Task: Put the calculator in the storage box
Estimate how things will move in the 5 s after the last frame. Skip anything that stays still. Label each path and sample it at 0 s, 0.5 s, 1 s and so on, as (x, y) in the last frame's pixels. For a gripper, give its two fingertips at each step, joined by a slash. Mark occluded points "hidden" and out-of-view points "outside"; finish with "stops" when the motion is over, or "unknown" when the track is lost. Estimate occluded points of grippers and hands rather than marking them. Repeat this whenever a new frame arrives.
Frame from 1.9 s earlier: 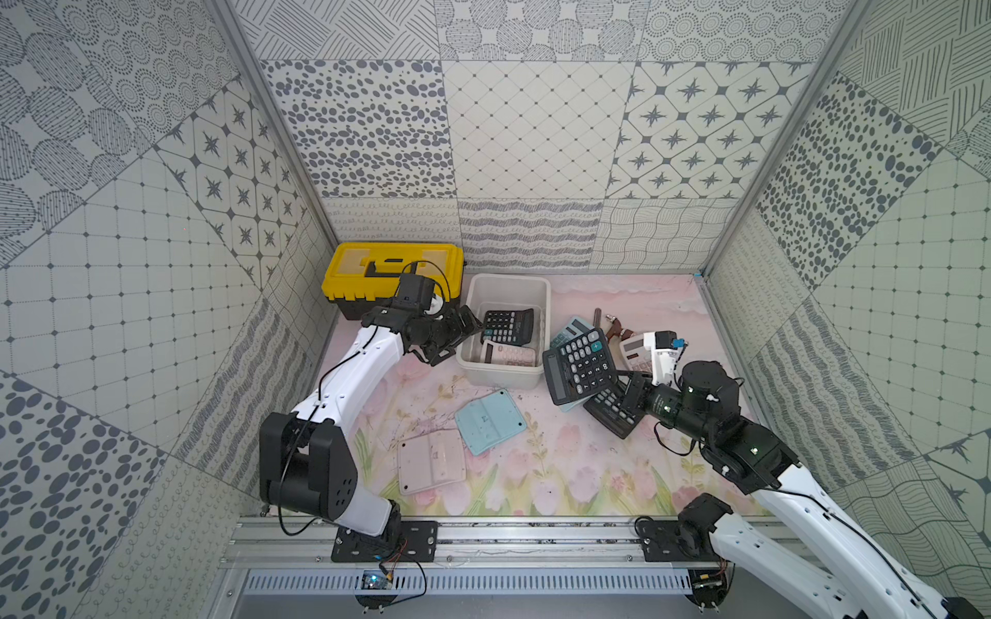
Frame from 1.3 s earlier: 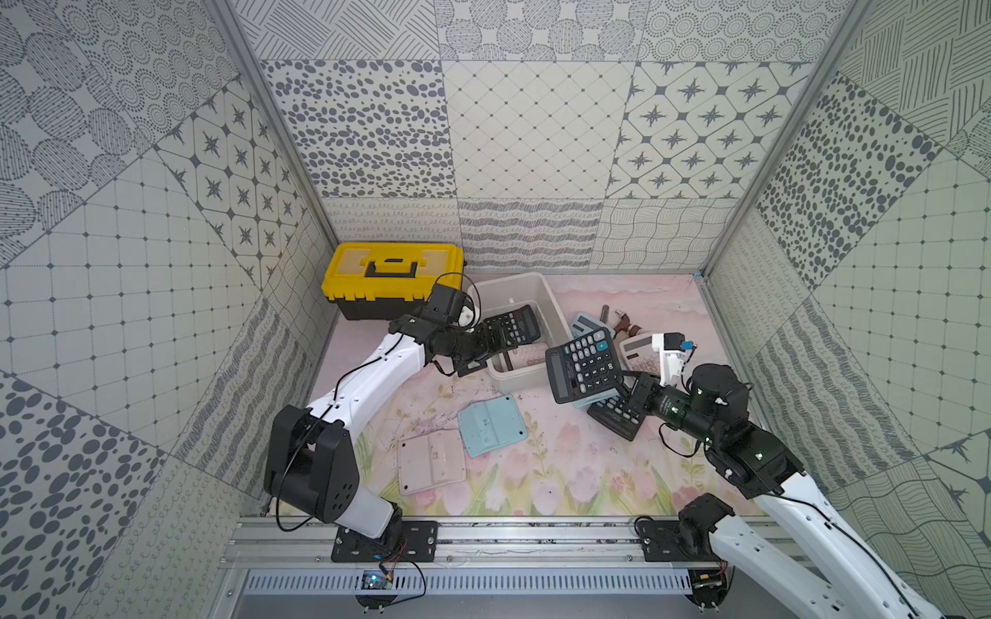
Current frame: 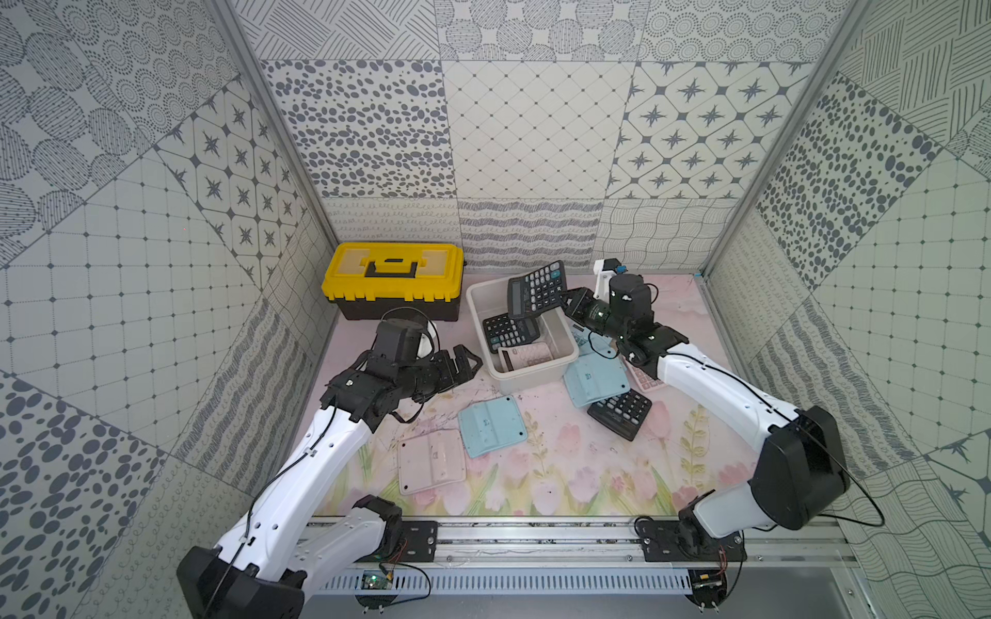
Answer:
large black calculator: (537, 291) (519, 306) (505, 319) (504, 320) (503, 320) (508, 323) stops
robot's left gripper: (449, 377)/(481, 362) (445, 384)/(476, 367) (447, 385)/(477, 368) (449, 386)/(478, 369) (449, 387)/(478, 369) (439, 388)/(467, 366) (432, 393)/(459, 368) (443, 394)/(458, 377) (455, 394)/(464, 383) (473, 406)/(481, 398) (475, 415)/(484, 406)
robot's right gripper: (555, 294)/(559, 297) (526, 303)/(531, 306) (516, 316)/(521, 318) (513, 316)/(521, 319) (516, 313)/(527, 316) (522, 291)/(536, 296) (536, 316)/(554, 319) (555, 388)/(571, 388) (544, 421)/(560, 421) (534, 436)/(551, 437) (525, 456)/(544, 459)

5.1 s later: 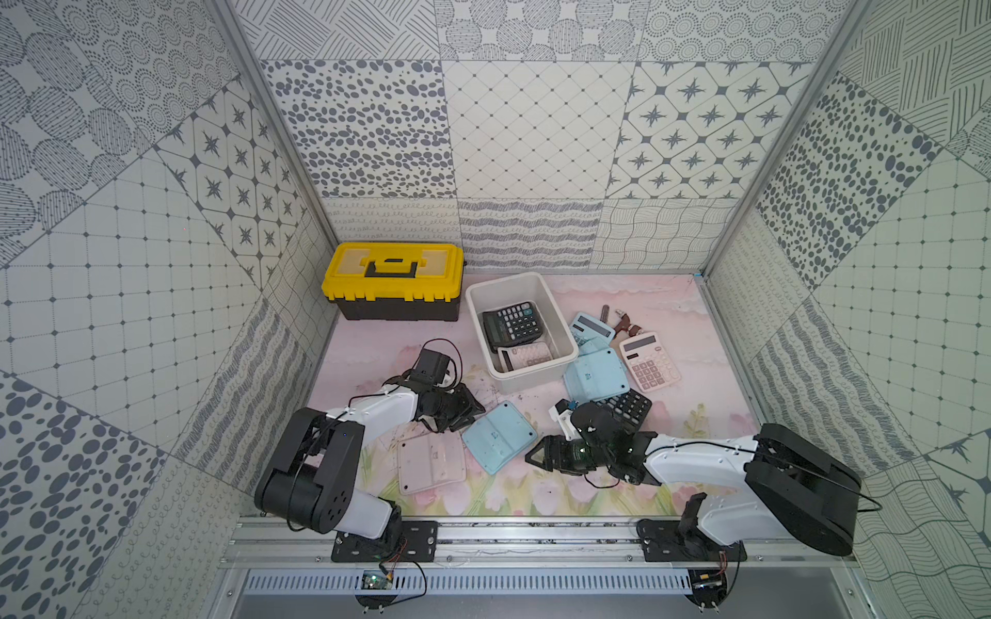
light blue calculator: (499, 436) (504, 442) (513, 444) (527, 437) (555, 425) (574, 422) (568, 418) stops
robot's left gripper: (475, 416)/(484, 407) (479, 424)/(489, 416) (488, 434)/(497, 427) (491, 432)/(507, 421) (488, 424)/(519, 412) (511, 419)/(548, 427) (522, 417)/(556, 448) (537, 418)/(560, 459) (546, 419)/(557, 446) (554, 421)/(557, 431) (554, 417)/(557, 425)
robot's right gripper: (526, 459)/(544, 463) (518, 454)/(535, 460) (515, 449)/(529, 457) (528, 440)/(534, 444) (565, 422)/(571, 428) (576, 416)/(581, 427) (572, 409)/(577, 421) (569, 409)/(574, 422) (568, 410)/(573, 423) (570, 406)/(574, 419) (571, 401)/(575, 416)

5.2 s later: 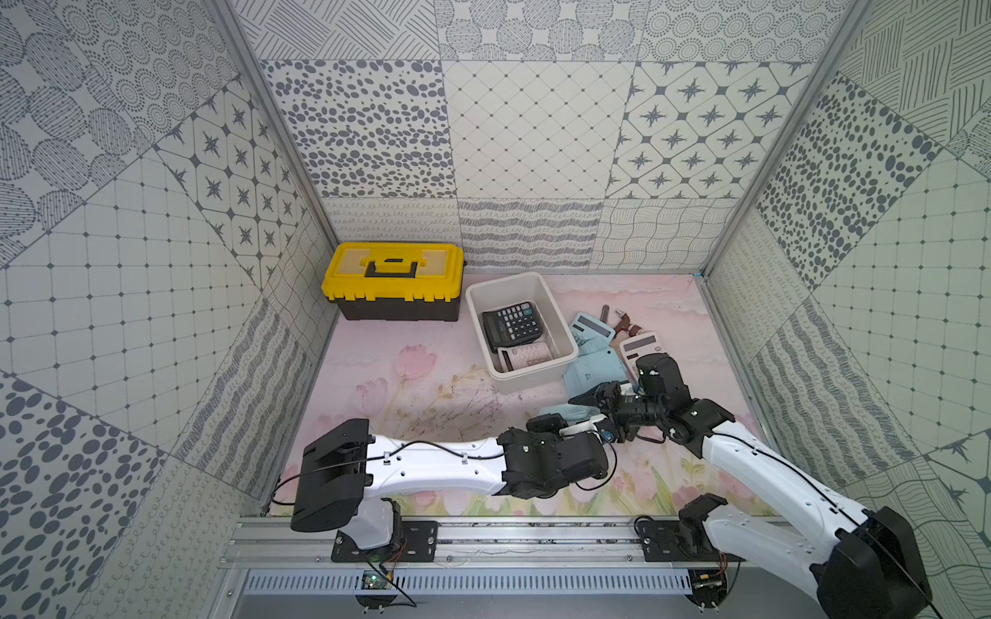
light blue calculator: (567, 415) (567, 407) (564, 389) (560, 372) (537, 364) (540, 365) (545, 371) (543, 365) (540, 353) (531, 333) (526, 341)
robot's left gripper: (561, 417)/(562, 419) (558, 413)/(560, 415) (551, 392)/(553, 394) (529, 372)/(531, 373) (506, 369)/(508, 368) (506, 372)/(507, 371) (508, 378)/(509, 377) (506, 380)/(510, 374) (478, 378)/(501, 361) (458, 385)/(486, 369) (454, 387)/(484, 372)
robot's right gripper: (570, 401)/(577, 425) (584, 397)/(589, 423) (604, 375)/(612, 401) (607, 372)/(616, 390) (603, 371)/(609, 387) (583, 369)/(587, 382) (563, 368)/(564, 375) (562, 367)/(563, 370) (557, 351)/(559, 354) (547, 326)/(550, 329) (533, 340)/(537, 342)

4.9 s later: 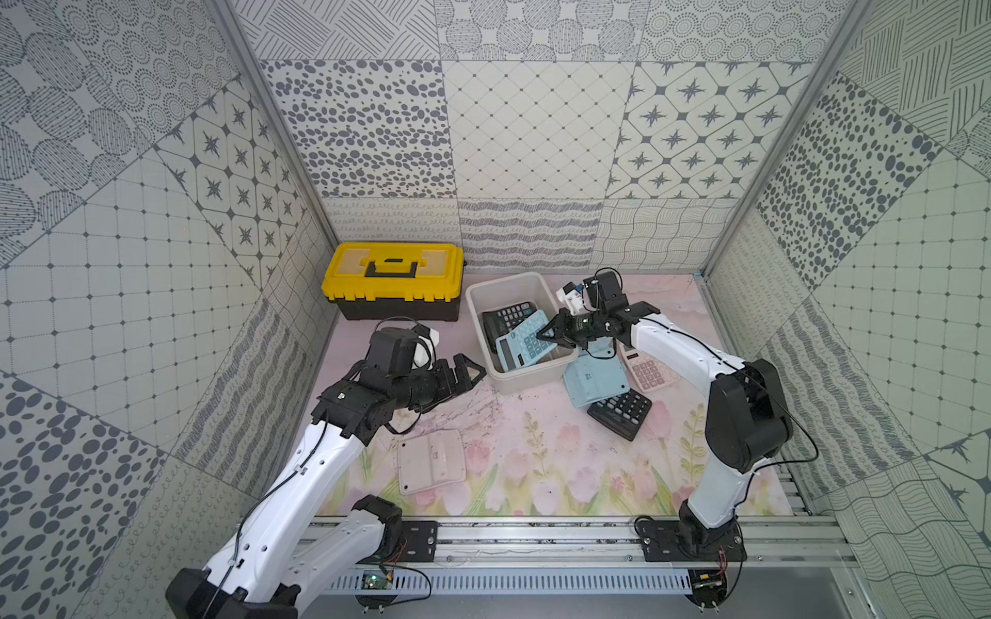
pink calculator: (432, 460) (432, 460) (432, 460) (432, 460) (432, 460) (432, 460) (435, 460) (459, 452) (468, 444) stops
robot's left gripper: (455, 386)/(484, 371) (454, 387)/(484, 372) (454, 387)/(484, 372) (451, 388)/(481, 372) (431, 422)/(464, 401) (421, 462)/(453, 434) (434, 474)/(465, 445) (462, 463)/(491, 436) (482, 433)/(509, 408) (452, 408)/(478, 383) (446, 407)/(472, 383)
robot's right gripper: (537, 336)/(540, 338) (525, 345)/(530, 347) (527, 343)/(539, 347) (538, 331)/(552, 335) (540, 335)/(559, 339) (534, 375)/(556, 374) (539, 403)/(562, 399) (542, 413)/(564, 411) (541, 419)/(563, 421) (525, 432)/(547, 432) (503, 466)/(527, 463)

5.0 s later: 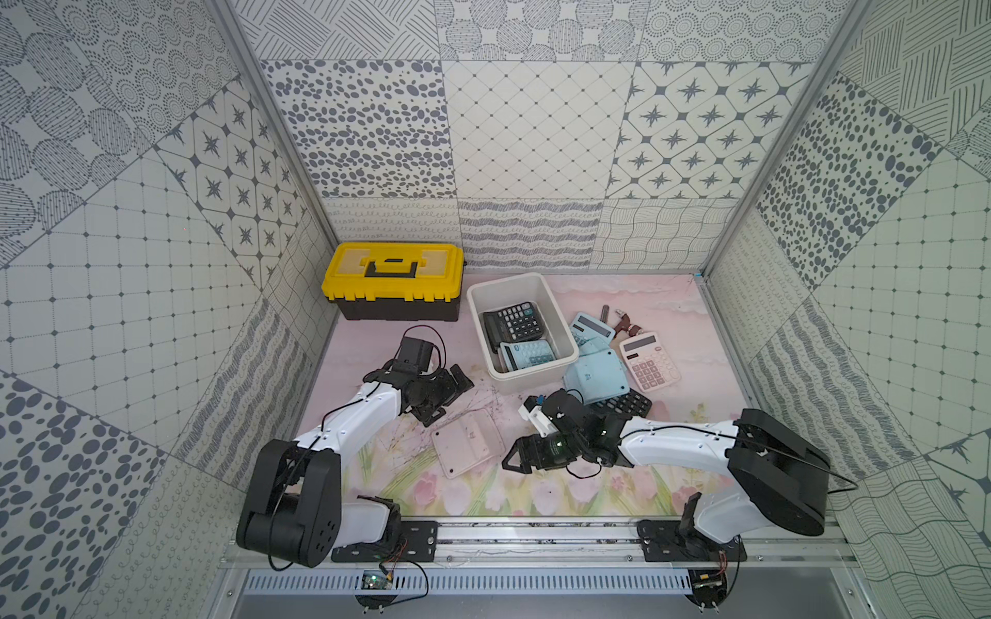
pink calculator: (469, 443) (470, 444) (472, 448) (476, 451) (481, 451) (499, 447) (537, 439) (567, 430) (572, 419) (569, 409) (567, 405)
robot's left gripper: (446, 407)/(472, 383) (446, 416)/(472, 392) (452, 421)/(476, 397) (457, 432)/(481, 408) (460, 439)/(482, 414) (456, 434)/(479, 409) (461, 422)/(489, 403) (482, 413)/(515, 405) (507, 401)/(543, 418) (536, 405)/(565, 447) (548, 399)/(564, 443)
robot's right gripper: (503, 466)/(527, 463) (480, 476)/(504, 473) (475, 471)/(498, 471) (478, 460)/(498, 463) (478, 452)/(490, 454) (482, 450)/(490, 452) (521, 443)/(528, 445) (572, 427)/(577, 432) (581, 398)/(584, 406) stops

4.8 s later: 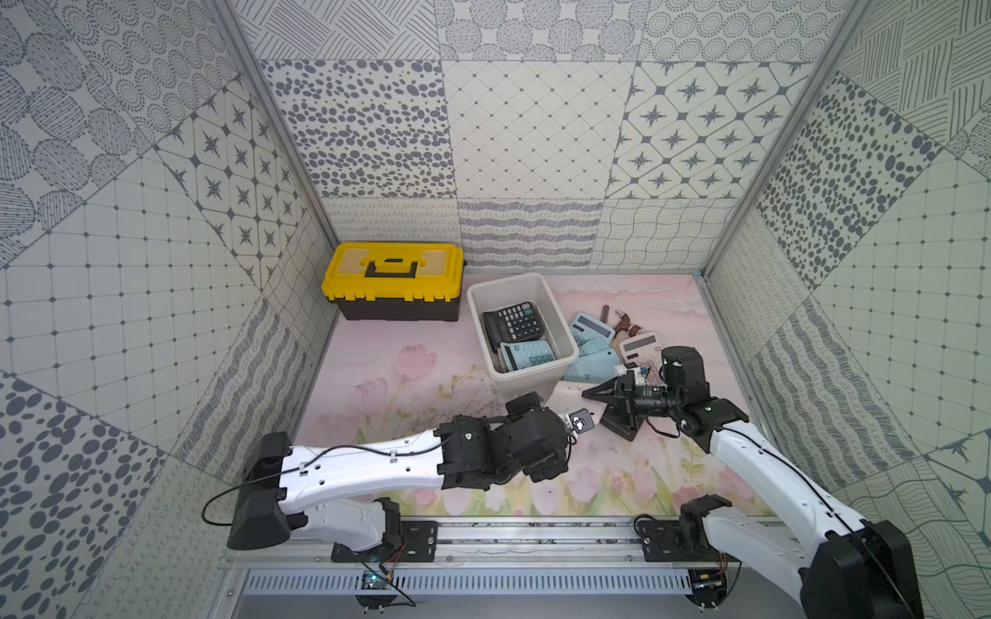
pink calculator: (568, 405) (566, 405) (564, 405) (562, 405) (548, 384) (533, 363) (514, 364) (521, 368) stops
robot's left gripper: (544, 401)/(564, 446) (557, 401)/(566, 434) (566, 411)/(568, 421) (564, 408)/(565, 414) (554, 397)/(556, 403) (522, 371)/(527, 375) (497, 364)/(501, 363) (502, 369)/(503, 366) (507, 369)/(508, 366) (506, 369)/(508, 366) (496, 377)/(508, 363)
robot's right gripper: (583, 394)/(585, 405) (577, 400)/(580, 411) (570, 401)/(573, 412) (568, 398)/(571, 410) (587, 365)/(588, 401) (594, 362)/(596, 394) (590, 356)/(592, 377) (566, 372)/(571, 384) (550, 374)/(554, 380) (549, 370)/(550, 372) (550, 370)/(551, 372)

